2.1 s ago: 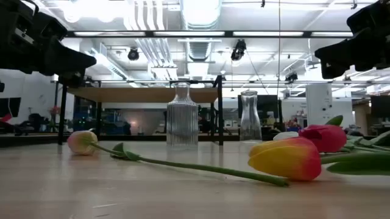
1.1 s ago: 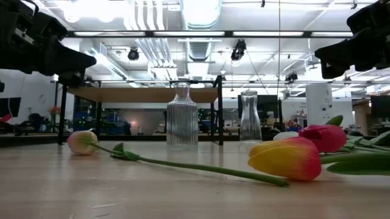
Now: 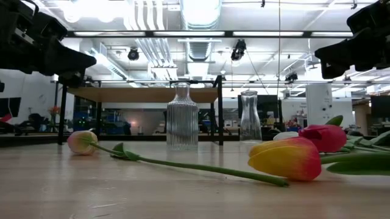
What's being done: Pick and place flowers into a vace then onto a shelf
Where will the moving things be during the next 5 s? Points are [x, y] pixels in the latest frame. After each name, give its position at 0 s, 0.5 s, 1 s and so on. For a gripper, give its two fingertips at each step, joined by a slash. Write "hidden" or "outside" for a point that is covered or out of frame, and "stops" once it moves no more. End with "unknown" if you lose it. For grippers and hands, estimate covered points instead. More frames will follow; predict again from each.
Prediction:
robot's right gripper: [317, 53]/[316, 54] [317, 53]/[316, 54] [317, 53]/[316, 54] [317, 53]/[316, 54] [317, 53]/[316, 54] [316, 52]/[316, 53] [315, 35]/[315, 36] [307, 36]/[307, 37] [295, 15]/[291, 23] [283, 24]/[282, 34] [301, 72]/[307, 79]

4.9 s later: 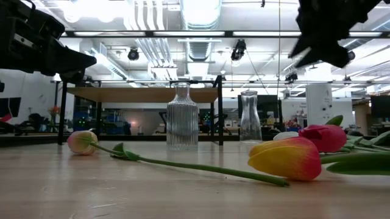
small red-pink tulip: [357, 146] [357, 146] [357, 146] [357, 146] [357, 146] [357, 146] [357, 147] [356, 146] [343, 132] [310, 100] [276, 65]
magenta tulip: [338, 139] [338, 139] [338, 139] [339, 139] [339, 139] [340, 139] [341, 139] [346, 138] [363, 137] stops
white tulip: [308, 144] [308, 144] [308, 144] [308, 144] [308, 144] [308, 144] [308, 144] [307, 143] [300, 143] [295, 144] [295, 144]
robot's right gripper: [293, 62]/[298, 70] [310, 91]/[318, 97] [346, 123]/[356, 125] [363, 147]/[373, 146] [360, 146]/[371, 145] [356, 149]/[366, 149] [363, 157]/[370, 155] [368, 155]/[369, 155] [353, 139]/[353, 139] [308, 99]/[308, 99] [273, 64]/[273, 64]

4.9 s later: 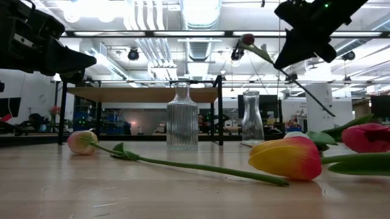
small red-pink tulip: [280, 69] [256, 47] [242, 35] [238, 49] [232, 64] [238, 68] [247, 87] [249, 92] stops
robot's right gripper: [275, 68]/[275, 68] [255, 47]/[255, 47] [242, 39]/[242, 39] [235, 49]/[235, 49] [231, 66]/[231, 66] [237, 71]/[237, 71] [240, 70]/[245, 71] [256, 56]/[263, 60] [286, 86]/[294, 90] [322, 120]/[333, 122] [358, 135]/[370, 133]

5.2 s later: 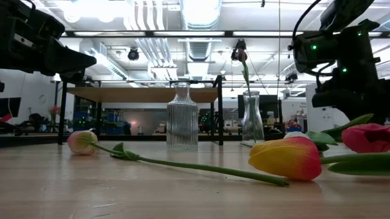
dark purple tulip: hidden hidden [363, 144] [363, 144] [358, 140] [345, 132] [307, 98] [268, 58] [256, 31] [250, 36] [243, 54]
robot's right gripper: [367, 137]/[379, 134] [383, 147]/outside [383, 150]/[389, 146] [380, 149]/[385, 146] [385, 153]/[386, 152] [361, 139]/[361, 139] [315, 109]/[315, 109] [261, 53]/[262, 53] [257, 28]/[257, 28] [248, 41]/[248, 41] [243, 58]/[243, 58]

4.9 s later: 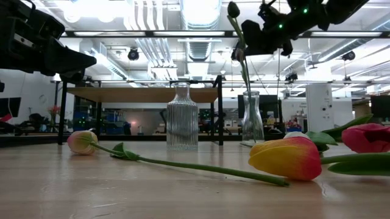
dark purple tulip: [244, 52] [241, 66] [242, 82] [241, 85] stops
robot's right gripper: [244, 55]/[244, 55] [243, 64]/[243, 64] [246, 66]/[250, 67] [251, 39]/[258, 45] [257, 14]/[261, 25] outside/[260, 5] outside/[224, 2] [169, 26]/[179, 41] [141, 106]/[159, 111] [131, 149]/[152, 151] [148, 167]/[159, 165]

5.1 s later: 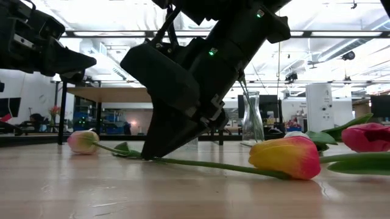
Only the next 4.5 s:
pale pink and cream tulip: [165, 159] [155, 155] [152, 106] [148, 57] [150, 25] [160, 19] [164, 12] [156, 10] [152, 18] [150, 28]
yellow and red tulip: [322, 159] [339, 152] stops
robot's right gripper: [154, 170]/[160, 169] [163, 148]/[163, 148] [158, 62]/[158, 63] [152, 25]/[152, 25] [143, 14]/[143, 14] [160, 3]/[160, 3] [164, 9]/[164, 9] [161, 17]/[161, 17] [153, 19]/[153, 19] [154, 34]/[154, 34]

